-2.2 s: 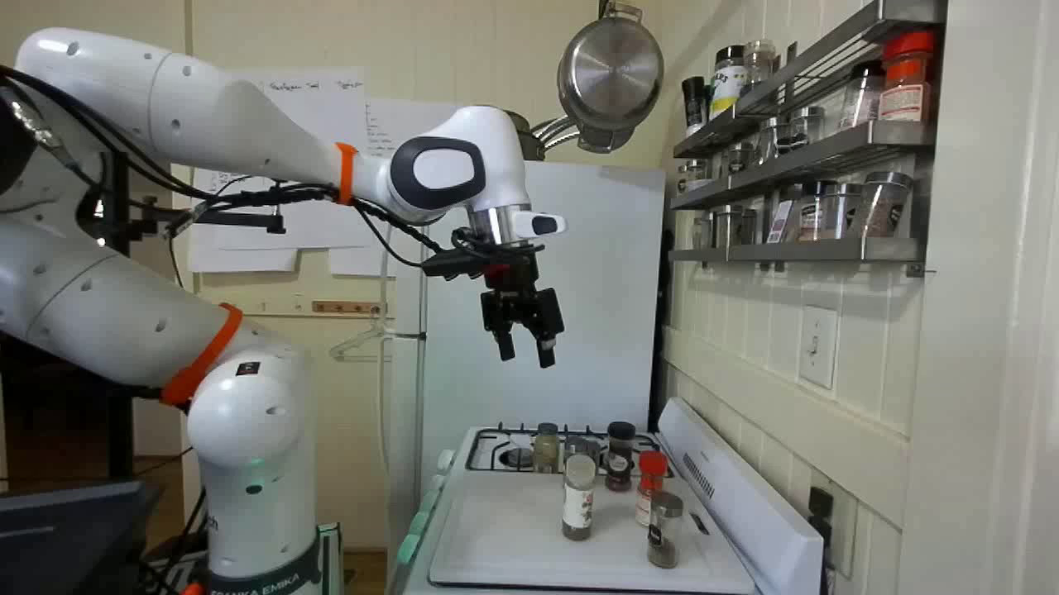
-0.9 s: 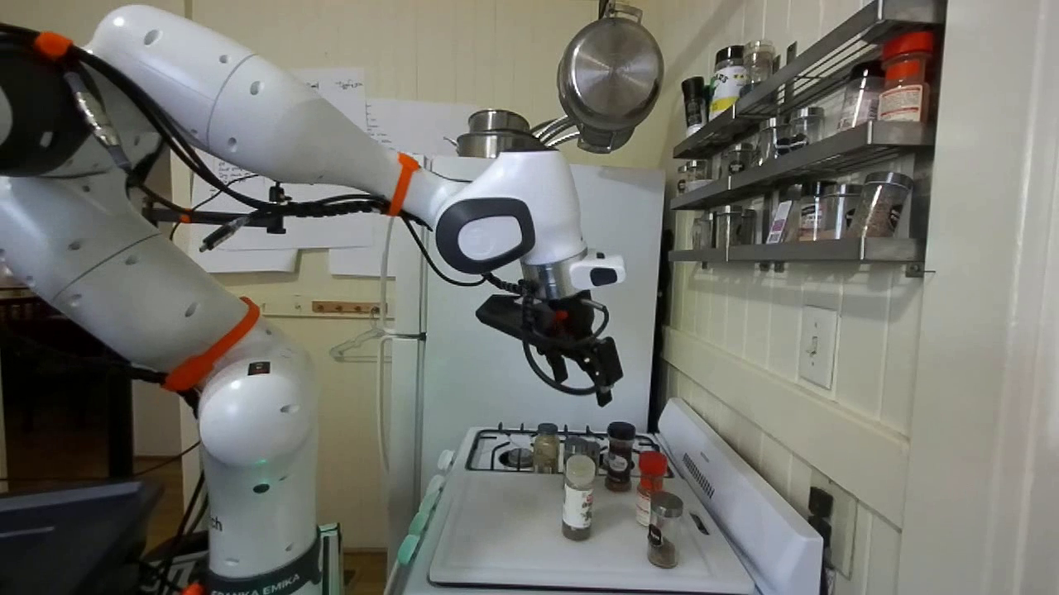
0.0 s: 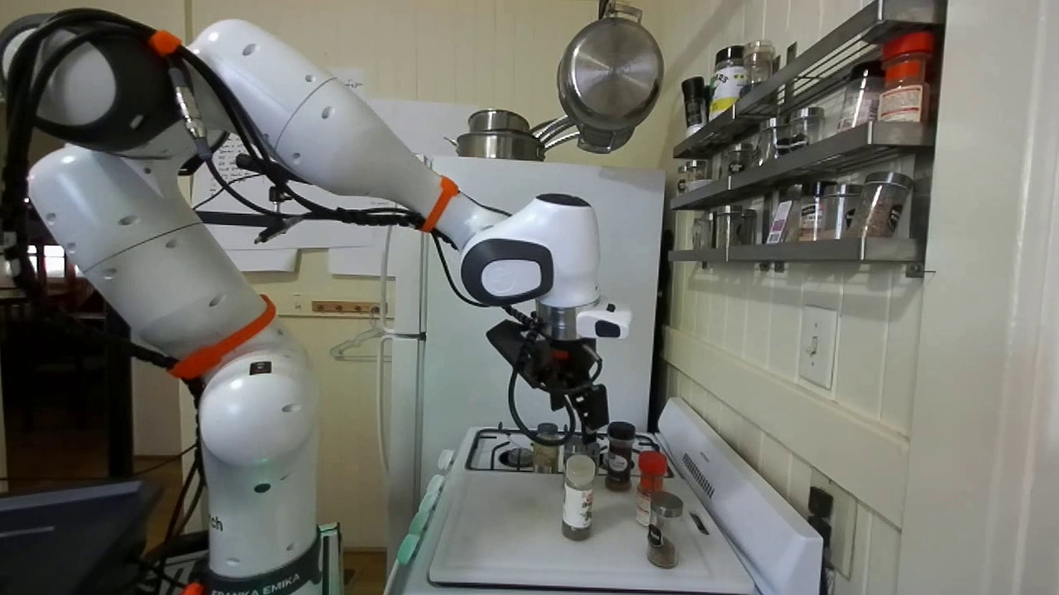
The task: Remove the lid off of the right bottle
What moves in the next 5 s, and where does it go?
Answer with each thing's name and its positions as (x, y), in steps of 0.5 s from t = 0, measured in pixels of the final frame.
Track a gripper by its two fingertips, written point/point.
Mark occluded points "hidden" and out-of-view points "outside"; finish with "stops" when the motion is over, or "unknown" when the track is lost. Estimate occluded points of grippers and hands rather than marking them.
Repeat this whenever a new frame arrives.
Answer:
gripper: (589, 441)/(558, 411) (601, 459)/(571, 429) (600, 476)/(571, 445) (594, 480)/(571, 456) stops

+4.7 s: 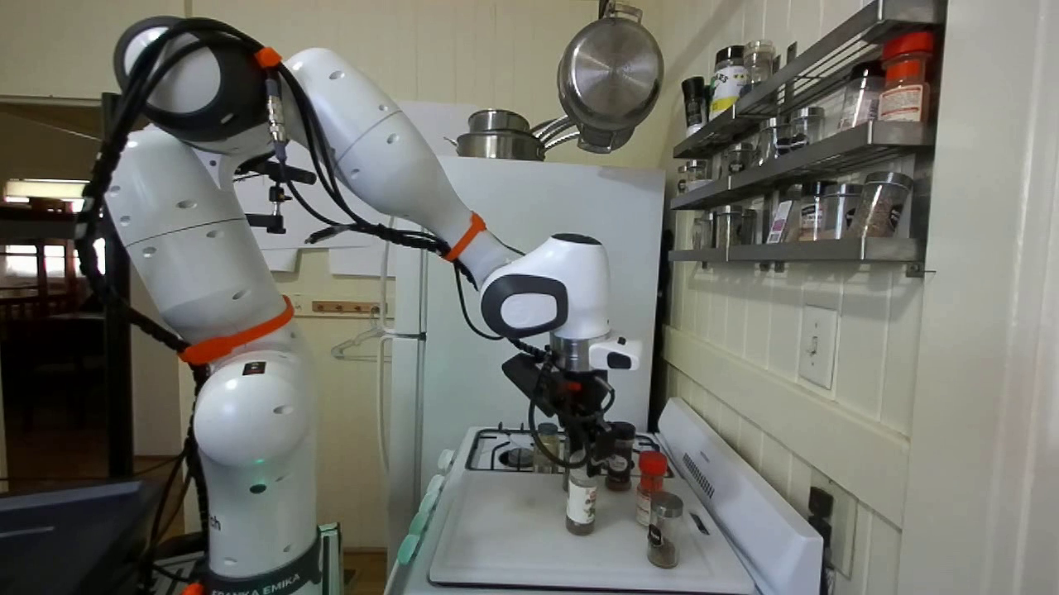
white bottle lid: (584, 464) (586, 466) (589, 473) (589, 476) (564, 475) (536, 474) (526, 478) (517, 481) (516, 490) stops
spice bottle with white label: (581, 496) (581, 494) (568, 488) (566, 488) (559, 485) (551, 483) stops
gripper: (593, 474)/(577, 458) (592, 472)/(576, 457) (589, 468)/(581, 461) (589, 470)/(581, 463) (568, 484)/(560, 476) (530, 487)/(522, 479) (520, 498)/(511, 490) (520, 490)/(510, 484) (524, 485)/(501, 474) (541, 474)/(499, 456) (525, 461)/(487, 440)

